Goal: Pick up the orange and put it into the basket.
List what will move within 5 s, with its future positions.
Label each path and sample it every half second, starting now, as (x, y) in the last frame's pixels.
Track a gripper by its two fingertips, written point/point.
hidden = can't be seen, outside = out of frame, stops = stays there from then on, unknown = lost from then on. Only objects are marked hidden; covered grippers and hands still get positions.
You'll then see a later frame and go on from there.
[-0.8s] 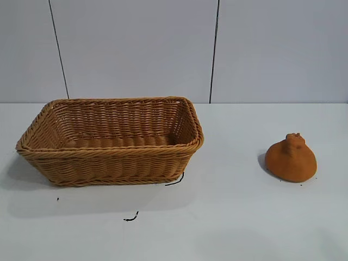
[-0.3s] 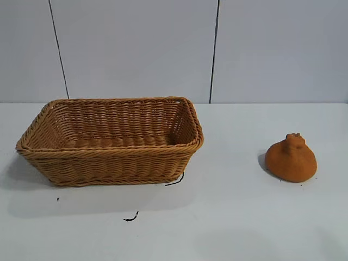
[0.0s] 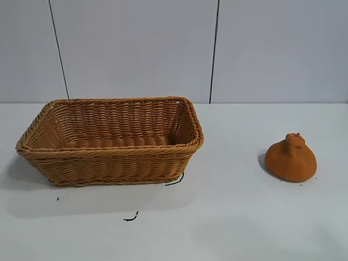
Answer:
orange plush fruit: (291, 159) (291, 159) (291, 159) (291, 159) (291, 159) (293, 121) (290, 78) (252, 48) (150, 54) (122, 121) (124, 139)
black robot gripper: outside outside (301, 90)/(347, 94) (287, 126)/(340, 131) (271, 154)/(323, 160) (279, 123)/(312, 123) (283, 84)/(299, 78) (244, 55)/(261, 51) (145, 63)/(160, 58) (117, 129)/(132, 121) (101, 136)/(147, 127)

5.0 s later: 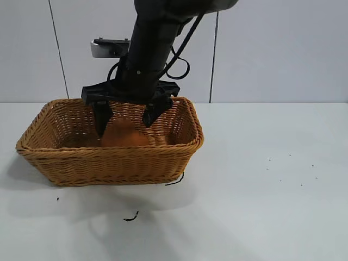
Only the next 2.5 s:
black robot gripper: (101, 136)/(147, 127) (141, 79)/(186, 72) (217, 79)/(262, 77) (272, 79)/(316, 80) outside outside

